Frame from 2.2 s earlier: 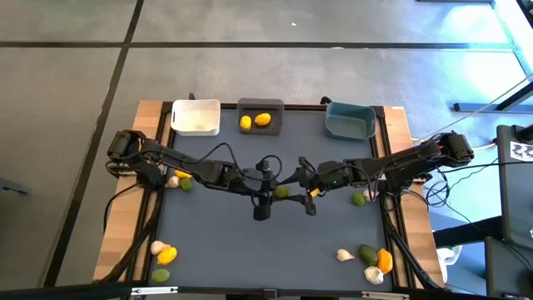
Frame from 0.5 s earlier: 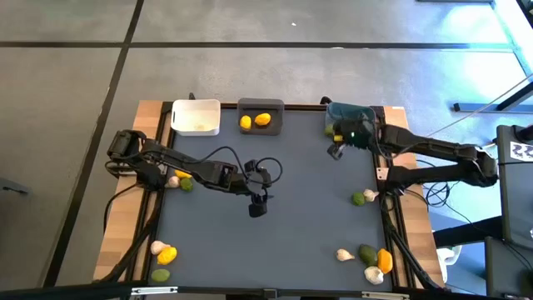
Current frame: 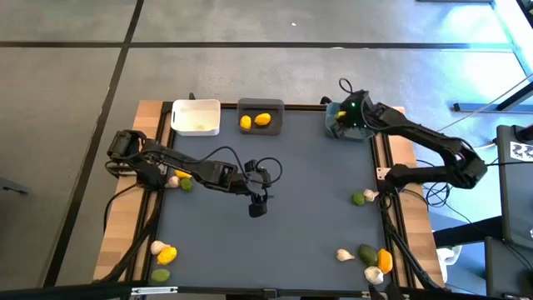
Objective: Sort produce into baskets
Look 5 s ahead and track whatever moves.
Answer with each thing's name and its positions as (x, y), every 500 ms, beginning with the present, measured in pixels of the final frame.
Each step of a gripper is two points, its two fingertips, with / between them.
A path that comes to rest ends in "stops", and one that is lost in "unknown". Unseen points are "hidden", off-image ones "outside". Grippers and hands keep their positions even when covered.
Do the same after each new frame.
robot's right gripper: (338, 120)/(343, 116) (337, 118)/(342, 115) (336, 120)/(342, 117) (334, 119)/(344, 114) (342, 120)/(351, 114) (343, 139)/(351, 133) (337, 162)/(344, 154) (339, 181)/(345, 172) (353, 199)/(360, 190) (353, 201)/(360, 193) (352, 206)/(360, 198)

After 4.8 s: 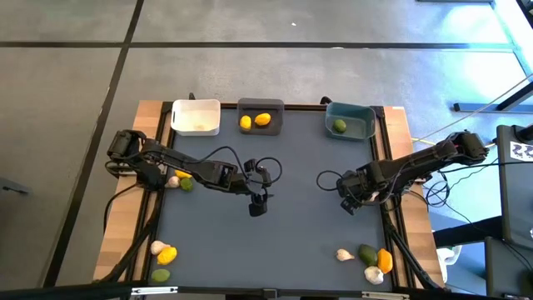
robot's right gripper: (352, 205)/(360, 197) (353, 205)/(360, 198) (353, 203)/(357, 198) (347, 189)/(351, 183) (342, 167)/(347, 161) (343, 136)/(348, 132) (349, 114)/(355, 110) (347, 118)/(353, 115) (343, 122)/(350, 118) (341, 123)/(351, 116) (324, 126)/(334, 117)

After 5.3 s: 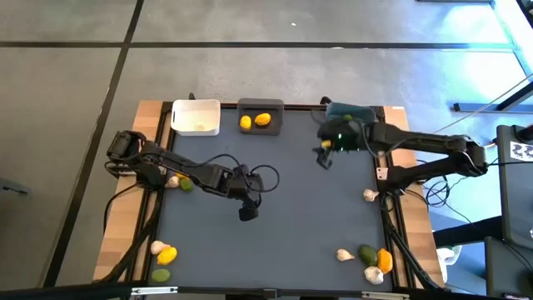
green lime: (187, 184) (187, 184) (187, 184) hidden hidden hidden hidden (241, 194) (254, 194) (261, 192) (269, 190)
robot's left gripper: (256, 188)/(259, 201) (221, 190)/(226, 203) (193, 181)/(199, 193) (182, 180)/(189, 192) (183, 181)/(188, 192) (188, 184)/(191, 191) (215, 186)/(219, 194) (246, 192)/(247, 201) (258, 191)/(259, 201) (266, 190)/(267, 200) (276, 188)/(277, 198)
robot's right gripper: (312, 150)/(318, 138) (301, 181)/(305, 168) (296, 188)/(299, 175) (296, 190)/(299, 177) (296, 190)/(299, 177) (296, 190)/(299, 177) (295, 192)/(298, 179) (287, 199)/(288, 185) (272, 205)/(271, 188) (269, 203)/(270, 187) (270, 198)/(271, 183)

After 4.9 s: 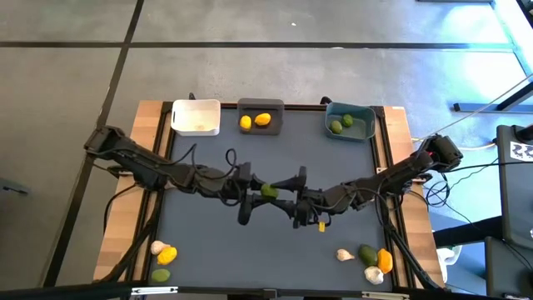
green lime: (269, 191) (271, 189) (272, 187) (276, 179) (284, 173) hidden hidden hidden hidden hidden hidden
robot's left gripper: (275, 188)/(275, 198) (278, 188)/(278, 198) (277, 183)/(278, 197) (253, 177)/(257, 191) stops
robot's right gripper: (269, 200)/(271, 185) (270, 194)/(271, 184) (270, 192)/(272, 184) (275, 182)/(277, 174) (281, 177)/(283, 170) (301, 168)/(303, 161) (324, 154)/(328, 147) (341, 137)/(346, 131) (350, 125)/(355, 121) (347, 125)/(353, 122) (346, 127)/(351, 123)

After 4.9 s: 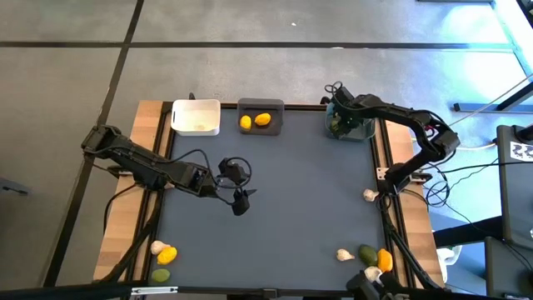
yellow lemon: hidden hidden hidden hidden hidden (183, 172) (183, 172) (183, 172) (183, 172) (182, 172) (193, 166)
robot's left gripper: (250, 177)/(256, 190) (250, 177)/(256, 190) (251, 177)/(255, 190) (251, 173)/(256, 187) (242, 170)/(247, 189) (206, 163)/(212, 180) (193, 160)/(199, 177) (185, 162)/(191, 178) (182, 165)/(187, 180) (185, 169)/(187, 177) (197, 162)/(199, 171)
robot's right gripper: (345, 127)/(350, 123) (345, 128)/(353, 121) (344, 128)/(352, 121) (324, 138)/(331, 129) (308, 163)/(312, 151) (306, 181)/(308, 168) stops

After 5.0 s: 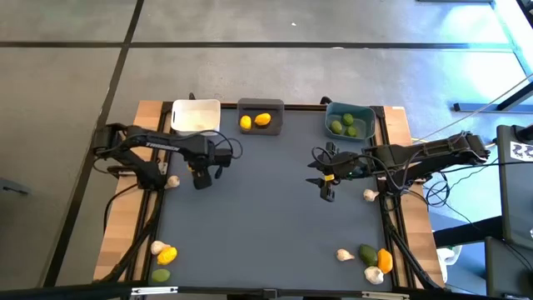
yellow lemon: (193, 166) (227, 154) (245, 135) (252, 109) (247, 106) (247, 104) (251, 108) stops
robot's left gripper: (197, 162)/(199, 171) (225, 152)/(228, 161) (245, 132)/(250, 140) (250, 108)/(256, 115) (246, 105)/(252, 110) (244, 103)/(250, 109) (241, 101)/(251, 109) (231, 115)/(238, 127) (203, 142)/(210, 154) (186, 154)/(194, 166) (177, 167)/(184, 180)

